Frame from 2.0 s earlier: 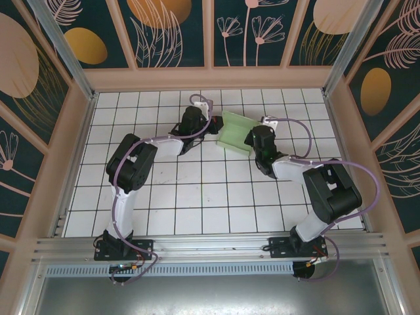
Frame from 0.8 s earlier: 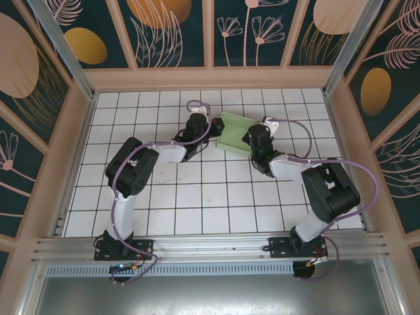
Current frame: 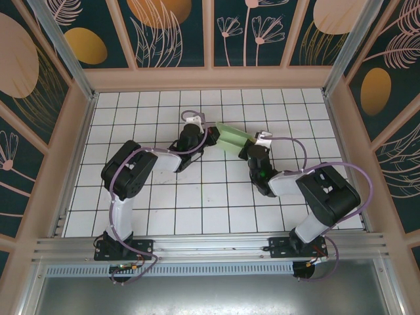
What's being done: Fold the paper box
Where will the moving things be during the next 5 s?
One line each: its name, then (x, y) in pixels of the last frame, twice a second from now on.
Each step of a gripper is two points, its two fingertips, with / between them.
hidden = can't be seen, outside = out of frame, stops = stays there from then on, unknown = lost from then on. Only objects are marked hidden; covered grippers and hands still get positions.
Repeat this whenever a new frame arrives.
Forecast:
light green paper box: (234, 140) (232, 136) (232, 141) (232, 146) (232, 148) (233, 148) (234, 150) (234, 152) stops
robot's left gripper: (218, 130)/(218, 130) (214, 132)/(214, 132) (213, 134)/(213, 134) (216, 140)/(216, 140) (214, 141)/(214, 141) (212, 144)/(214, 144) (202, 149)/(213, 153) (193, 153)/(211, 160) (202, 147)/(218, 149) (212, 151)/(223, 150) (214, 153)/(221, 152)
robot's right gripper: (251, 139)/(251, 139) (241, 140)/(256, 141) (258, 119)/(273, 123) (249, 120)/(263, 125) (244, 129)/(258, 133) (243, 132)/(257, 136) (241, 138)/(255, 142) (241, 139)/(255, 143) (242, 144)/(256, 147) (248, 137)/(262, 141) (251, 150)/(259, 153)

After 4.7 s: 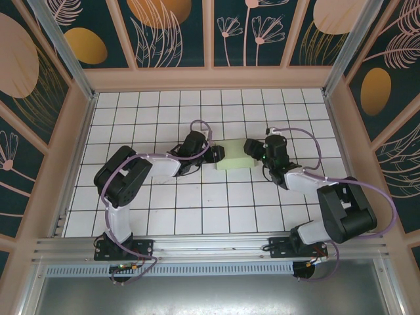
light green paper box: (235, 154) (235, 155) (235, 155) (231, 158) (228, 159) (232, 153) (240, 144) (248, 136) (257, 124) (256, 126) (252, 137)
robot's left gripper: (213, 153)/(222, 152) (214, 153)/(220, 152) (209, 149)/(219, 147) (212, 153)/(215, 152) (212, 152)/(212, 152) (211, 152)/(212, 152) (204, 152)/(213, 150) (187, 115)/(207, 121) (200, 106)/(217, 126) (220, 117)/(230, 134) (231, 126)/(238, 139)
robot's right gripper: (249, 142)/(263, 145) (251, 151)/(257, 153) (249, 145)/(261, 150) (248, 145)/(259, 150) (244, 150)/(254, 157) (243, 148)/(248, 154) (246, 147)/(249, 152) (260, 130)/(263, 134) (279, 114)/(281, 118) (277, 115)/(277, 120) (271, 130)/(271, 135)

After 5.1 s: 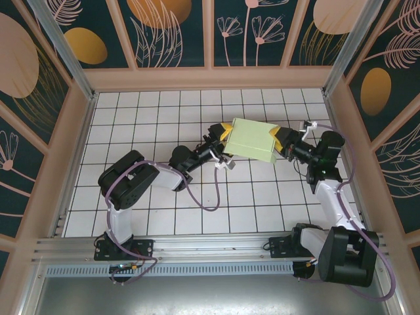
light green paper box: (251, 140) (247, 141) (243, 142) (239, 146) (233, 158) (226, 171) (228, 170) (228, 168) (228, 167) (226, 167) (223, 168)
robot's left gripper: (232, 128)/(239, 140) (234, 133)/(238, 141) (233, 136)/(236, 142) (220, 143)/(223, 150) (209, 155)/(213, 163) (207, 172)/(210, 180) (209, 172)/(213, 180) (211, 168)/(214, 176) (211, 167)/(216, 176) (207, 163)/(218, 181) (193, 149)/(213, 159)
robot's right gripper: (271, 132)/(271, 137) (270, 133)/(269, 139) (268, 132)/(268, 142) (280, 128)/(289, 136) (260, 146)/(277, 140) (244, 159)/(253, 153) (247, 162)/(247, 162) (247, 157)/(247, 157) (247, 157)/(247, 157) (245, 157)/(245, 157) (243, 158)/(243, 158)

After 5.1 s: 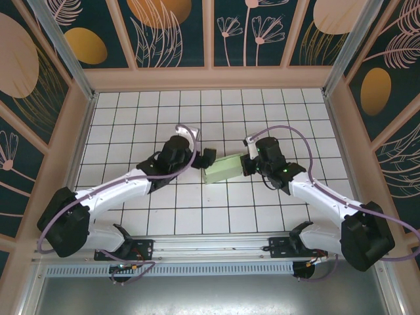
robot's left gripper: (192, 144)/(213, 150) (197, 152)/(212, 149) (199, 161)/(210, 158) (202, 161)/(210, 159) (203, 160)/(210, 158) (201, 163)/(211, 160) (196, 167)/(213, 162) (204, 167)/(211, 165) (198, 149)/(219, 156) (210, 152)/(219, 171) (214, 159)/(217, 170)
robot's right gripper: (243, 158)/(243, 158) (243, 157)/(243, 157) (242, 158)/(242, 158) (240, 159)/(243, 158) (238, 148)/(252, 146) (239, 155)/(245, 156) (239, 154)/(244, 155) (239, 154)/(245, 155) (237, 155)/(248, 157) (240, 153)/(252, 154) (256, 147)/(267, 150)

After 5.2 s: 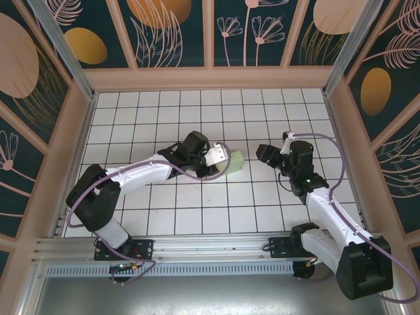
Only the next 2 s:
light green paper box: (224, 165) (216, 156) (213, 153) stops
robot's left gripper: (214, 159)/(217, 167) (211, 149)/(214, 161) (201, 135)/(217, 154) (143, 132)/(167, 132) (114, 148)/(138, 145)
robot's right gripper: (259, 147)/(271, 150) (265, 148)/(277, 151) (261, 147)/(275, 150) (266, 137)/(287, 138) (281, 145)/(304, 148)

